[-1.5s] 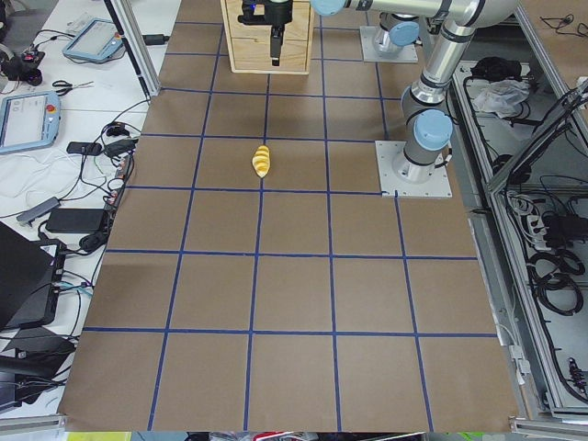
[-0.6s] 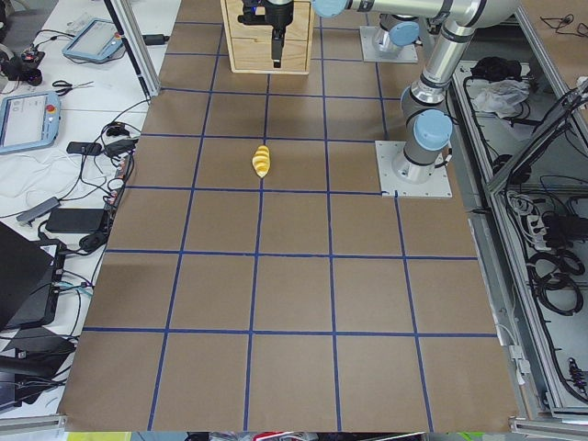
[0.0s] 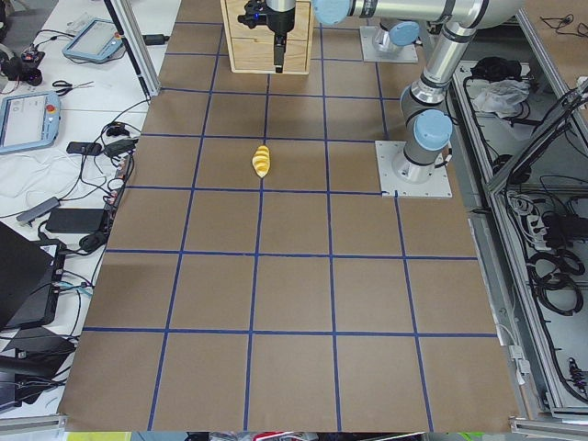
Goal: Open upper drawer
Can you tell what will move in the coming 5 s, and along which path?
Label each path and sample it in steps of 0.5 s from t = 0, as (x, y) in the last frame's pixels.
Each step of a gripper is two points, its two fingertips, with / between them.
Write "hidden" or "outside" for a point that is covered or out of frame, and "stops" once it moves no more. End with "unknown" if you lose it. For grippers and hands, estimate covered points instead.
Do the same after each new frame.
black gripper: (279, 73)/(279, 69) (273, 61)/(273, 58) (267, 50)/(267, 46) (260, 38)/(260, 35) (261, 40)/(261, 37) (262, 43)/(262, 40) (264, 44)/(264, 41) (265, 44)/(265, 41) (265, 46)/(265, 43) (264, 48)/(264, 45) (263, 51)/(263, 48)

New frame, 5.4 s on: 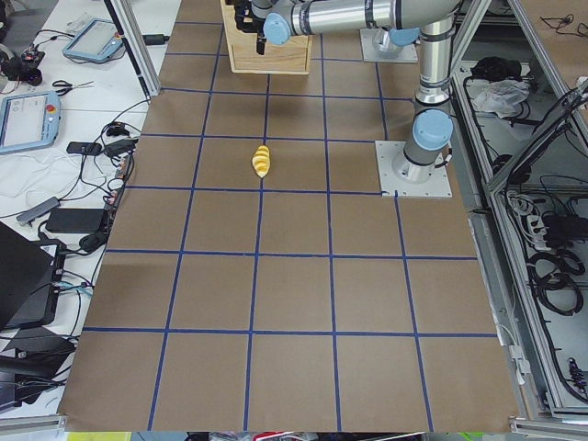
wooden drawer with black handle: (267, 23) (267, 27) (267, 30) (266, 34) (266, 38) (266, 42) stops
black gripper: (260, 54)/(260, 51) (259, 59)/(259, 56) (259, 63)/(259, 60) (259, 68)/(258, 64) (259, 73)/(259, 69) (260, 77)/(259, 73) (260, 80)/(259, 76) (261, 82)/(260, 77) (268, 75)/(267, 70) (275, 67)/(275, 63) (277, 64)/(277, 61)

